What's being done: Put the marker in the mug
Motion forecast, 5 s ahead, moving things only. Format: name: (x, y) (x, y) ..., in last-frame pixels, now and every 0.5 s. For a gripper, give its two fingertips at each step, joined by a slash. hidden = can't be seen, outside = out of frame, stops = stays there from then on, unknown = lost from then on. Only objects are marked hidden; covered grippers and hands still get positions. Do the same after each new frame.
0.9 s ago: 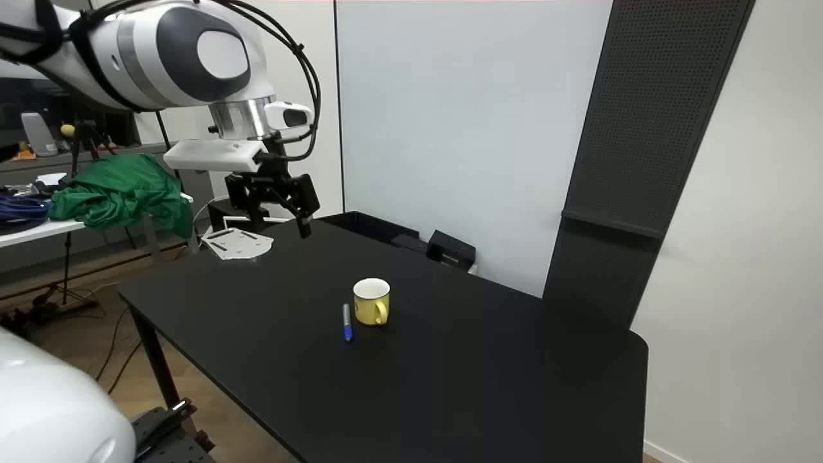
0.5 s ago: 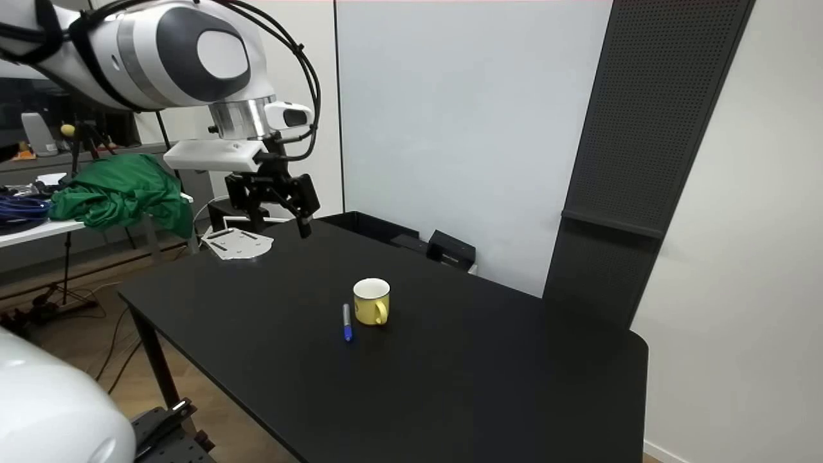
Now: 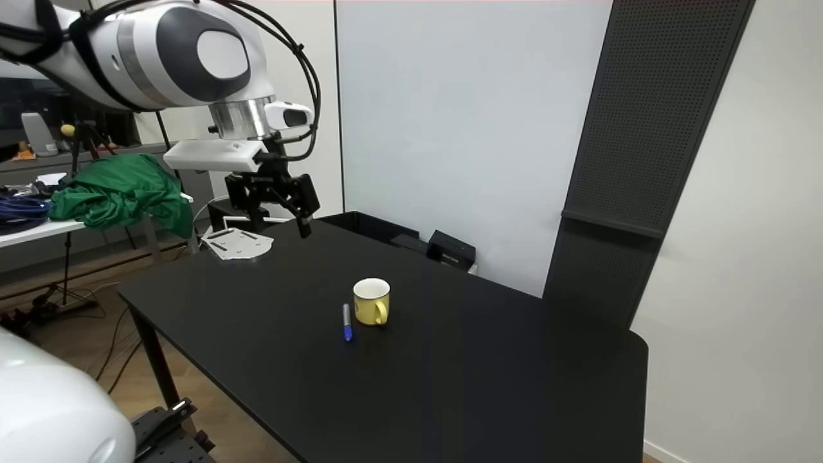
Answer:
gripper: (306, 233)/(264, 229) (307, 233)/(265, 229) (331, 249)/(290, 244) (381, 254)/(341, 251) (383, 277)/(343, 274) (385, 276)/(346, 275) (361, 291)/(324, 294) (356, 296)/(319, 300) (346, 303)/(309, 307) (350, 310)/(314, 314) (360, 327)/(328, 330)

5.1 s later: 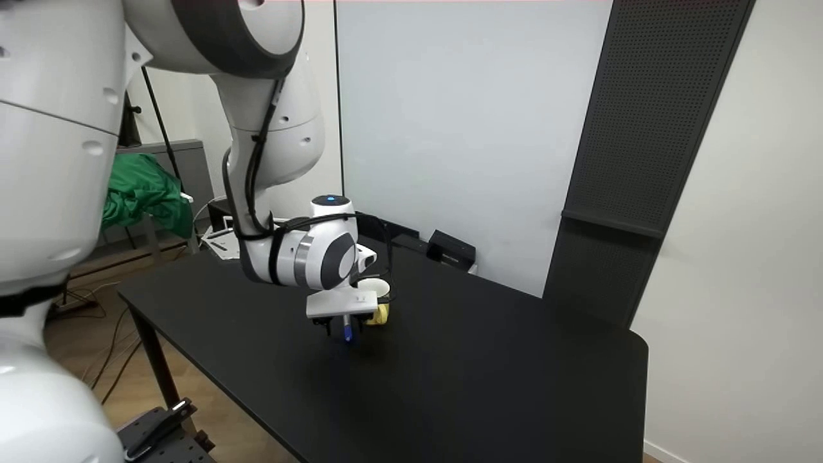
grey marker with blue cap: (347, 323) (348, 323) (346, 311) (336, 289) (338, 264) (346, 266) (368, 282) (364, 274) (366, 272) (369, 285) (370, 297)
gripper: (360, 328)/(331, 331) (355, 330)/(345, 331) (352, 320)/(344, 322) (341, 298)/(333, 299) (343, 276)/(333, 275) (349, 279)/(340, 277) (377, 294)/(368, 293) (366, 283)/(358, 281) (364, 273)/(356, 271) (367, 280)/(359, 278) (376, 283)/(355, 276)

